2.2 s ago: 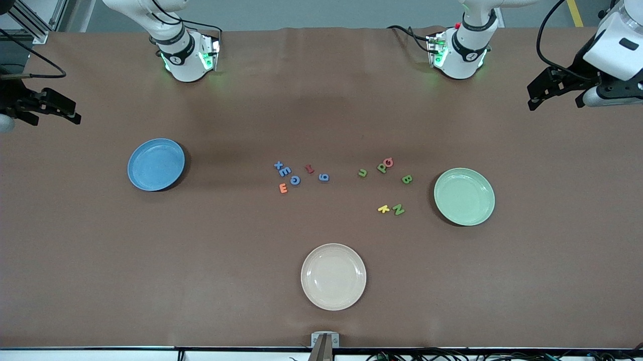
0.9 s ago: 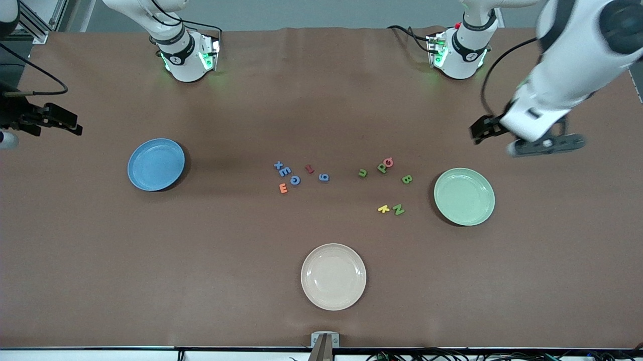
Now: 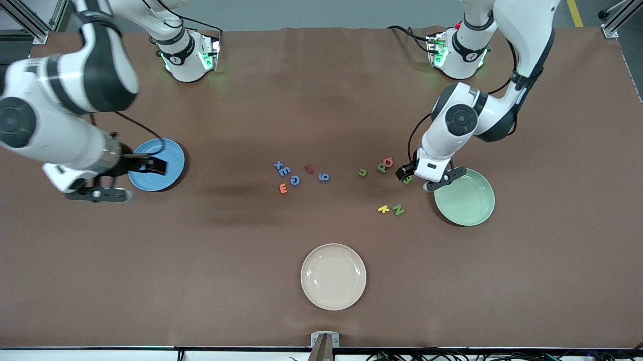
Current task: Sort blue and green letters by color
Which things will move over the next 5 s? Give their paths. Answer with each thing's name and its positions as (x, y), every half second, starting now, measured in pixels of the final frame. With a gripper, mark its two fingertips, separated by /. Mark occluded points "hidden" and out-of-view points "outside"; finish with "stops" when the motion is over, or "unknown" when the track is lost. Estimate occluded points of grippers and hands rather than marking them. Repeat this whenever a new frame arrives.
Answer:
green letter B: (407, 179) hidden hidden hidden hidden hidden hidden hidden (461, 198) stops
robot's left gripper: (403, 178)/(424, 168) (405, 184)/(420, 173) (400, 186)/(413, 177) (409, 189)/(416, 184) (444, 197)/(453, 192) (465, 200)/(475, 194) (445, 204)/(469, 190) (403, 208)/(419, 194) (393, 216)/(408, 203) (393, 214)/(405, 205) (405, 213)/(413, 207)
robot's right gripper: (130, 170)/(164, 171) (209, 165)/(238, 170) (235, 155)/(262, 160) (256, 157)/(282, 153) (262, 167)/(284, 156) (268, 170)/(287, 159) (268, 170)/(284, 159) (270, 170)/(283, 161) (272, 169)/(283, 162) (274, 169)/(280, 165) (256, 176)/(262, 172)

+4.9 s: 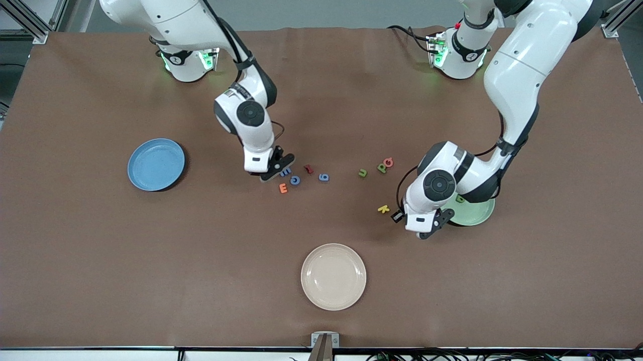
robot's left gripper: (401, 214)/(408, 208) (442, 206)/(451, 201) (471, 200)/(480, 196) (445, 201)/(469, 190) (389, 182)/(407, 166) (376, 172)/(389, 158) (378, 171)/(389, 160) (378, 173)/(387, 163) (378, 171)/(383, 166) (398, 187)/(403, 181) (455, 200)/(462, 195)
robot's right gripper: (264, 174)/(270, 169) (212, 177)/(217, 172) (169, 157)/(175, 152) (160, 155)/(171, 146) (153, 158)/(175, 141) (184, 148)/(212, 142) (214, 150)/(245, 150) (213, 159)/(243, 161) (252, 154)/(275, 168) (268, 161)/(280, 175) (275, 164)/(286, 175)

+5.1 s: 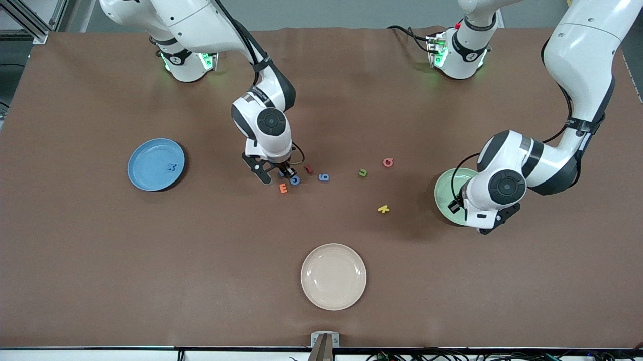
blue letter m: (284, 171) (283, 171) (282, 171) hidden hidden hidden hidden (159, 162) stops
robot's left gripper: (457, 200)/(464, 195) (460, 201)/(467, 196) (447, 204)/(469, 191) (417, 199)/(439, 182) (385, 191)/(405, 174) (366, 190)/(384, 172) (353, 188)/(369, 170) (340, 188)/(355, 169) (338, 191)/(351, 171) (328, 188)/(342, 169) (326, 187)/(340, 169)
robot's right gripper: (276, 164)/(286, 175) (279, 164)/(288, 174) (281, 167)/(286, 172) (241, 161)/(248, 164) (209, 149)/(217, 151) (172, 150)/(180, 151) (137, 151)/(153, 152) (134, 150)/(161, 152) (177, 153)/(204, 158) (222, 154)/(246, 167) (264, 164)/(280, 183)

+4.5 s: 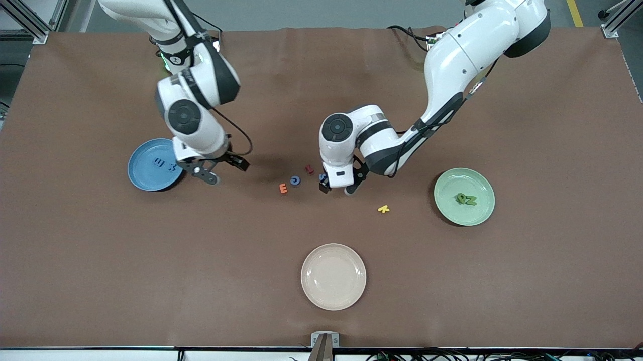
blue letter G: (295, 180) (295, 180) (295, 180) (295, 180) hidden hidden hidden hidden hidden hidden (168, 152)
robot's left gripper: (329, 189)/(343, 170) (326, 187)/(340, 169) (339, 196)/(353, 178) (364, 195)/(380, 178) (387, 205)/(405, 188) (409, 213)/(431, 198) (435, 220)/(464, 205) (394, 199)/(416, 182) (369, 182)/(382, 165) (364, 178)/(374, 164) (363, 179)/(370, 167)
robot's right gripper: (218, 154)/(241, 167) (261, 163)/(278, 181) (281, 175)/(293, 195) (287, 175)/(298, 195) (290, 173)/(300, 189) (294, 178)/(299, 186) (283, 175)/(288, 182) (224, 167)/(233, 174) (168, 157)/(178, 161) (152, 154)/(161, 157) (146, 149)/(170, 157)

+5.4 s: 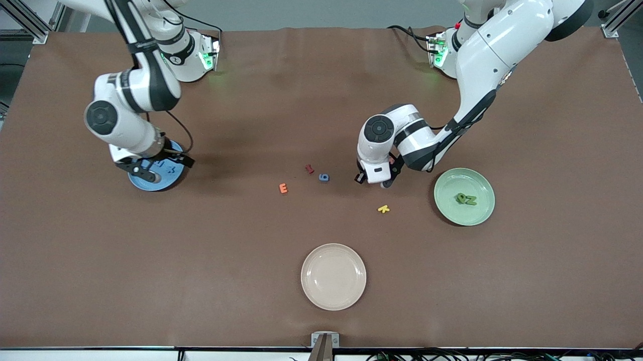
robot's left gripper: (364, 177)/(368, 171) (396, 188)/(400, 182) (453, 187)/(458, 182) (468, 185)/(476, 179) (476, 196)/(501, 180) (517, 194)/(545, 172) (543, 188)/(578, 169) (526, 175)/(562, 155) (580, 140)/(621, 127) (596, 139)/(641, 129) (599, 140)/outside
robot's right gripper: (167, 153)/(190, 164) (223, 150)/(245, 166) (282, 165)/(295, 187) (309, 174)/(316, 197) (312, 172)/(319, 195) (318, 167)/(324, 190) (323, 162)/(329, 183) (324, 167)/(329, 183) (322, 169)/(328, 185) (323, 176)/(326, 183) (314, 178)/(317, 185)

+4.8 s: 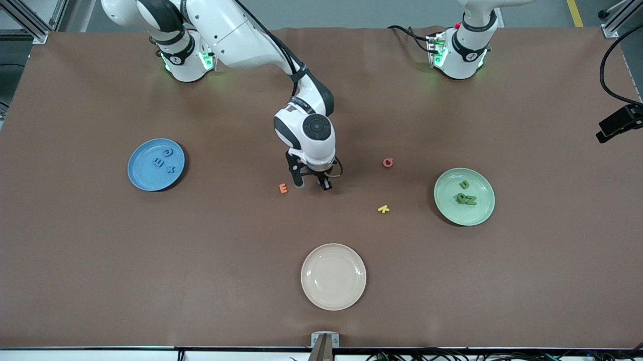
robot's left gripper: (600, 140)/outside (601, 140)/outside (600, 140)/outside (582, 136)/(628, 129) (558, 133)/(602, 129) (548, 133)/(592, 130) (549, 133)/(593, 131) stops
robot's right gripper: (321, 178)/(324, 184) (288, 173)/(292, 179) (213, 152)/(220, 158) (165, 141)/(173, 145) (153, 151)/(159, 155) (146, 151)/(162, 159) (143, 152)/(167, 162) (106, 154)/(140, 156) (56, 167)/(93, 170) (52, 174)/(91, 177) (53, 160)/(89, 163)

